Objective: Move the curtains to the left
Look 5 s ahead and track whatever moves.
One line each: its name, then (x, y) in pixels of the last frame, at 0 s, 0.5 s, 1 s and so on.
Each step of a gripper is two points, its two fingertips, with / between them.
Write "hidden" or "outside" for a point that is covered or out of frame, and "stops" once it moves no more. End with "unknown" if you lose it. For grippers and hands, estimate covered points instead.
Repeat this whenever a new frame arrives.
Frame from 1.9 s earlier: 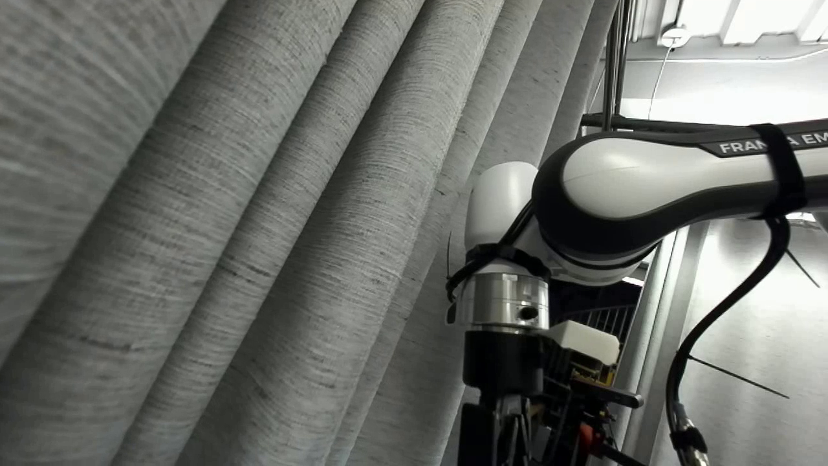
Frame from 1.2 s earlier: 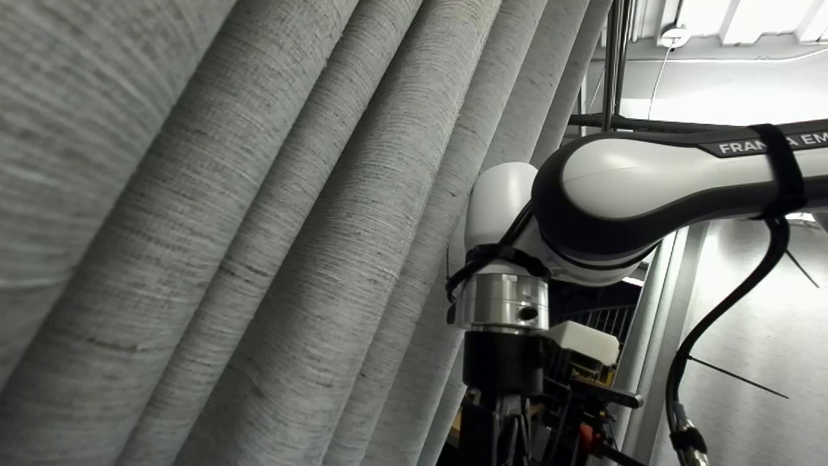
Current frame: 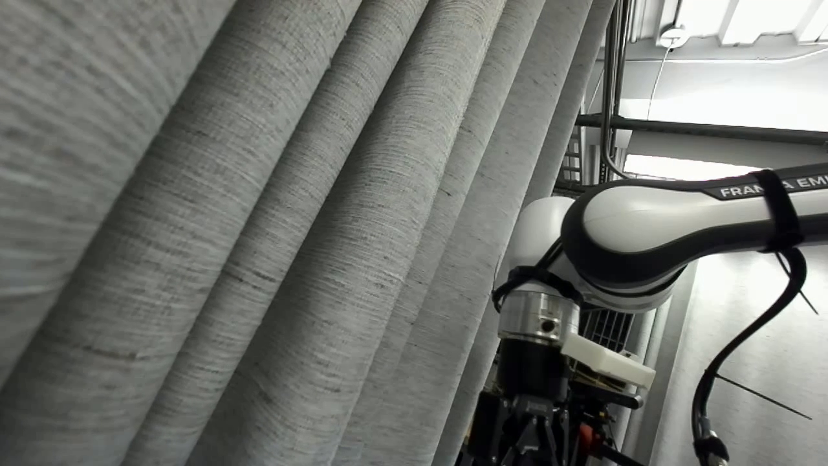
gripper: outside outside outside outside outside/(525, 465) outside/(547, 445) outside/(548, 446) (563, 410)/(531, 399) (529, 364)/(510, 358) (509, 333)/(498, 335) (502, 311)/(483, 307)

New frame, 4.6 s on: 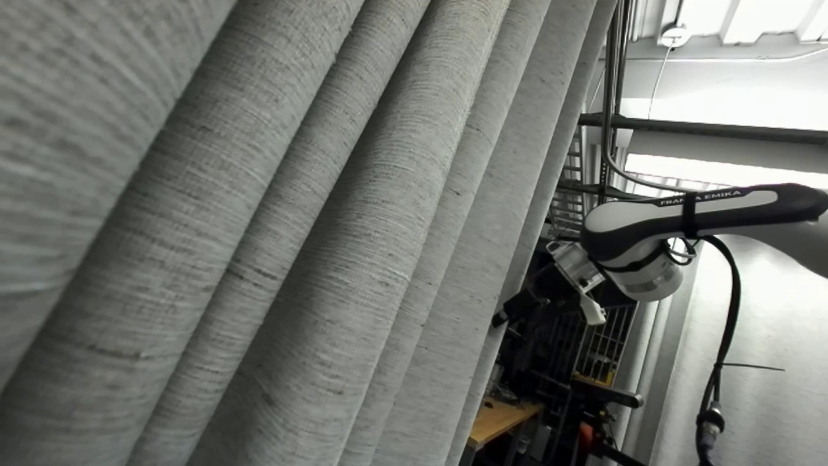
gray fabric curtain: (274, 221) (273, 221) (272, 221) (270, 221) (260, 220) (242, 216) (223, 217) (198, 220) (172, 217) (171, 215) (186, 215)
gripper: (507, 326)/(495, 327) (502, 311)/(481, 307) (495, 314)/(482, 311) (485, 314)/(485, 314) (450, 296)/(449, 296) (398, 242)/(398, 243) (353, 187)/(352, 187) (320, 142)/(319, 142) (264, 51)/(262, 51) outside (250, 4)/(248, 3)

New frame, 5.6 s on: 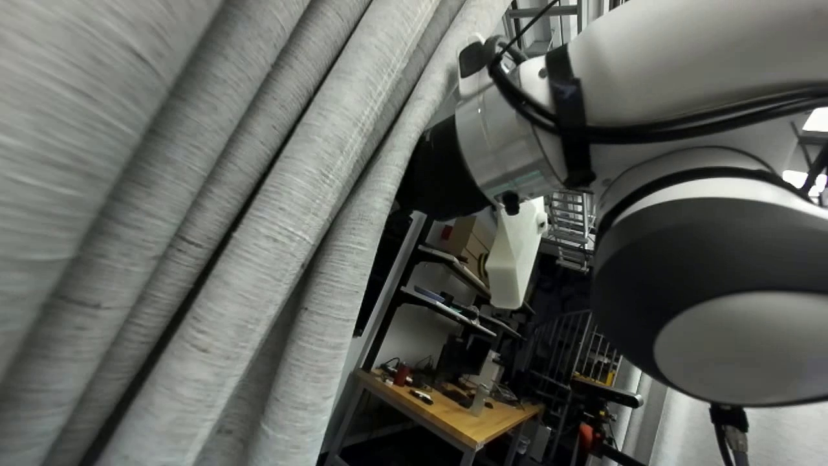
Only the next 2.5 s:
gray fabric curtain: (204, 215) (224, 217) (244, 219) (268, 223) (275, 224) (264, 222)
gripper: (333, 223)/(332, 224) (408, 278)/(404, 281) (460, 319)/(441, 332) (524, 352)/(498, 363) (556, 369)/(529, 370) (563, 374)/(536, 372)

